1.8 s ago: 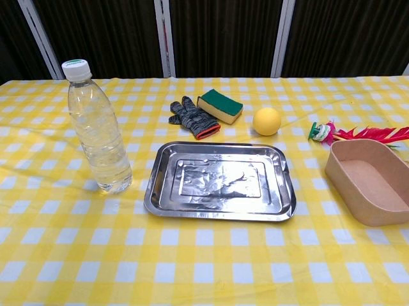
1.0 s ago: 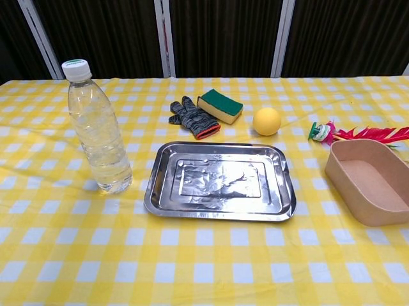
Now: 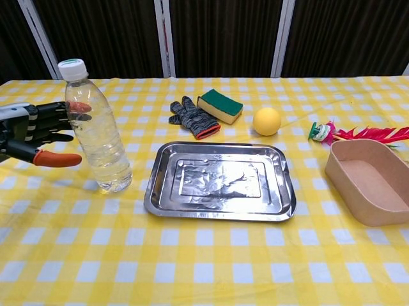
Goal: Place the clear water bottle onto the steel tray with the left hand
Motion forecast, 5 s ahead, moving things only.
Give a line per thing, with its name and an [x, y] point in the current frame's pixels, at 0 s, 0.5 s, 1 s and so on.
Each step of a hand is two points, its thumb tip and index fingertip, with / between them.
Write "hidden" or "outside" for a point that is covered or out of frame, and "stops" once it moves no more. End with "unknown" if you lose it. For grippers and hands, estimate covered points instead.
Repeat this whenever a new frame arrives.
clear water bottle: [96, 129] [109, 130] [108, 132] [125, 121] [148, 108] [167, 69] [167, 25] [148, 60] [162, 47] [161, 30] [144, 56]
steel tray: [220, 182] [220, 182] [220, 182] [228, 183] [231, 183] stops
left robot hand: [81, 159]/[91, 108] [112, 158]/[120, 118] [120, 145]/[125, 122] [136, 129]/[144, 111] [160, 116]/[166, 100] [181, 66]/[185, 53] [182, 7]/[185, 0] [163, 57]/[167, 47] [175, 38]/[180, 32] [174, 15]/[179, 10] [159, 59]/[165, 45]

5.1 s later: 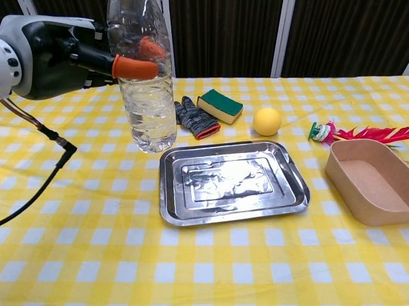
clear water bottle: [142, 62] [213, 80] [178, 74] [123, 74] [119, 73] [150, 83] [205, 93] [222, 121] [223, 134] stops
left robot hand: [158, 70]/[164, 54] [232, 92]/[229, 74] [195, 88]/[194, 69] [139, 83]/[143, 65] [135, 79]/[138, 63] [166, 90]/[168, 75] [223, 105]/[217, 87] [240, 130]/[231, 112] [240, 145]/[232, 119] [221, 146]/[213, 106] [145, 136]/[144, 81]

